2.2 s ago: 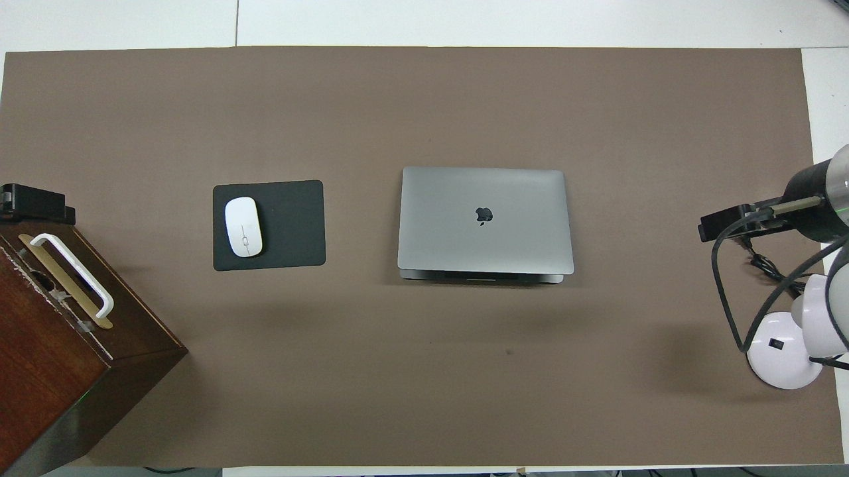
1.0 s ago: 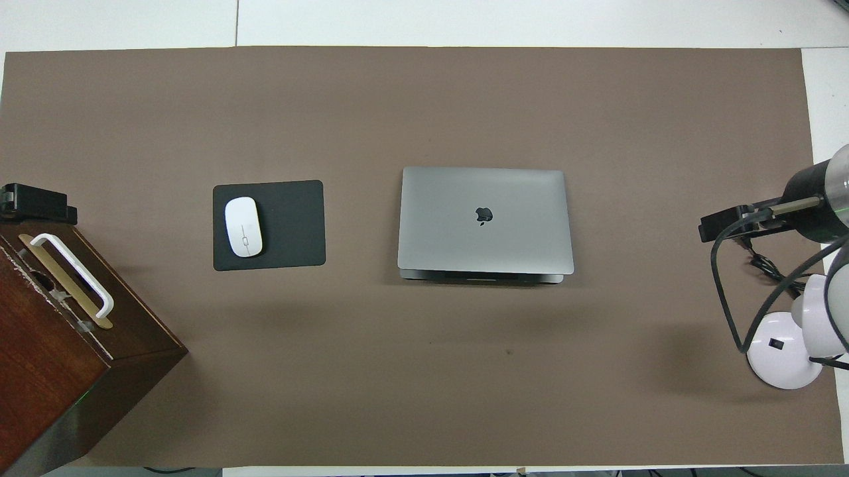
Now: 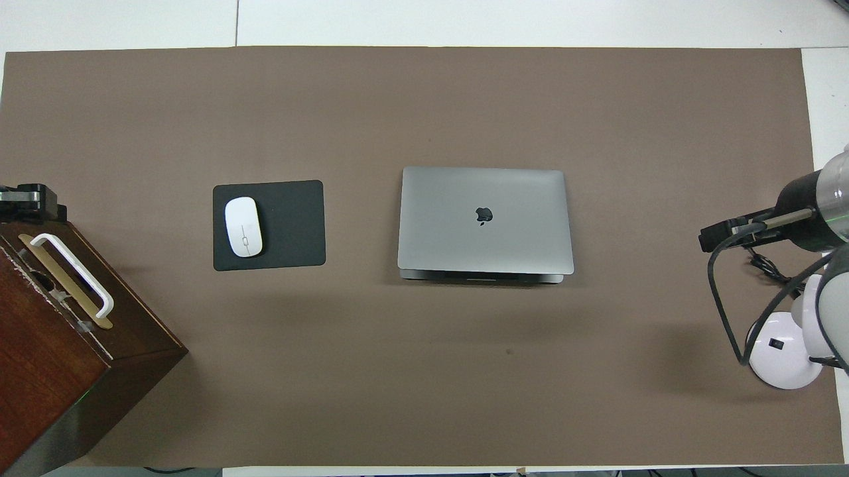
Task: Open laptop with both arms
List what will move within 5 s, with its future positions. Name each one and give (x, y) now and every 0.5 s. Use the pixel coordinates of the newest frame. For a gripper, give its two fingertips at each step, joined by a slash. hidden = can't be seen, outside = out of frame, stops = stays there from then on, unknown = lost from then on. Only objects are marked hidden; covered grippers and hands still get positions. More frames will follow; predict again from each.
robot's left gripper: (59, 212)/(37, 214) (57, 211)/(57, 211) (114, 180)/(114, 180) (206, 202)/(206, 202) (274, 229)/(273, 229) (315, 246)/(314, 246) (343, 252)/(343, 252) (367, 268)/(367, 268) (383, 282)/(382, 281) (401, 293)/(401, 293) (412, 278)/(412, 277)
robot's right gripper: (756, 232)/(705, 242) (708, 260)/(661, 252) (658, 274)/(618, 251) (603, 284)/(574, 252) (545, 287)/(522, 254) (525, 276)/(509, 241) (510, 278)/(496, 245) (500, 278)/(487, 246) (498, 275)/(487, 243) stops

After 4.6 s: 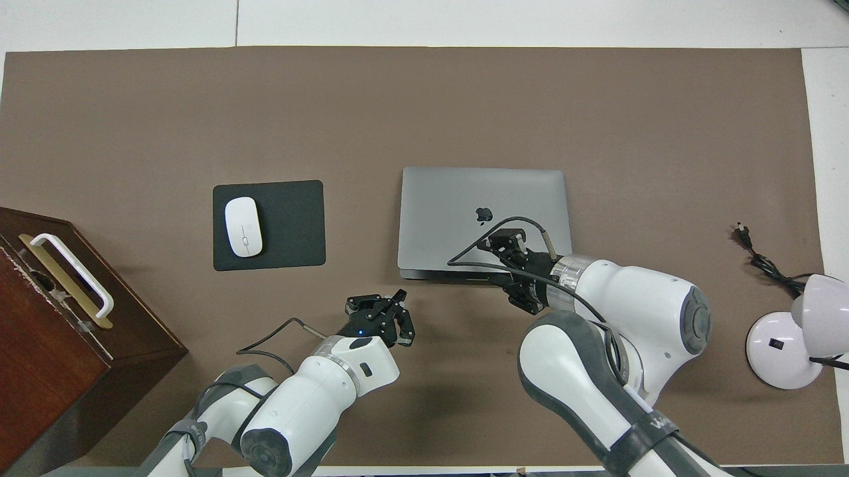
silver laptop: (486, 225) (486, 225) (486, 225) (486, 225) (486, 225) (486, 225) (486, 225) (485, 224) (486, 215) (487, 205) (487, 203)
robot's left gripper: (404, 291)/(404, 291) (413, 275)/(412, 275) (413, 265)/(413, 265) (407, 257)/(407, 257) stops
robot's right gripper: (491, 277)/(481, 245) (492, 278)/(481, 246) (493, 280)/(481, 248) (492, 281)/(481, 251) (492, 278)/(480, 248) (493, 268)/(482, 237) (487, 240)/(477, 209) (494, 194)/(485, 160) (502, 162)/(493, 127) (514, 134)/(505, 98) (510, 134)/(500, 99)

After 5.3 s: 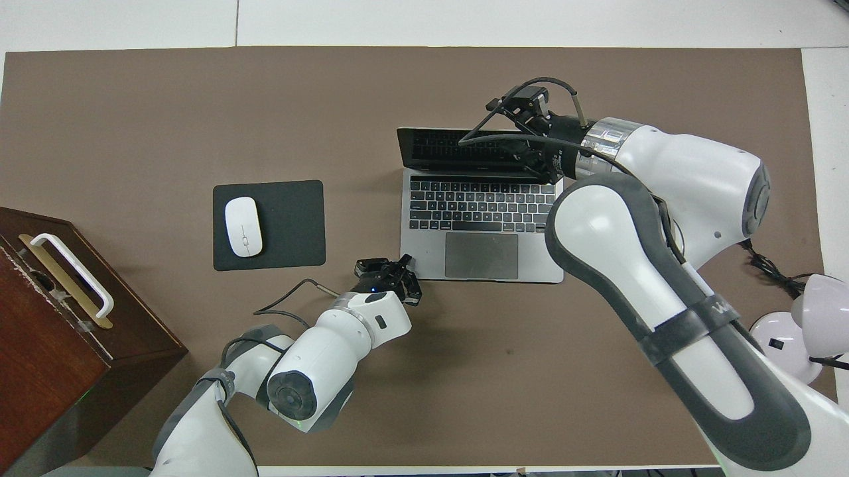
robot's left gripper: (409, 256)/(408, 256) (410, 255)/(410, 254) (415, 244)/(414, 244) (398, 225)/(398, 225) (363, 211)/(363, 211) (272, 219)/(269, 218) (204, 255)/(151, 242) (121, 251)/(53, 247) (75, 258)/(1, 257) (74, 243)/(1, 242) (74, 240)/(1, 243)
robot's right gripper: (503, 141)/(491, 105) (507, 152)/(489, 119) (529, 176)/(500, 151) (586, 208)/(543, 192) (645, 219)/(596, 217) (690, 216)/(636, 222) (730, 184)/(666, 194) (708, 192)/(645, 204) (714, 191)/(651, 201) (720, 182)/(656, 191) (718, 197)/(654, 207)

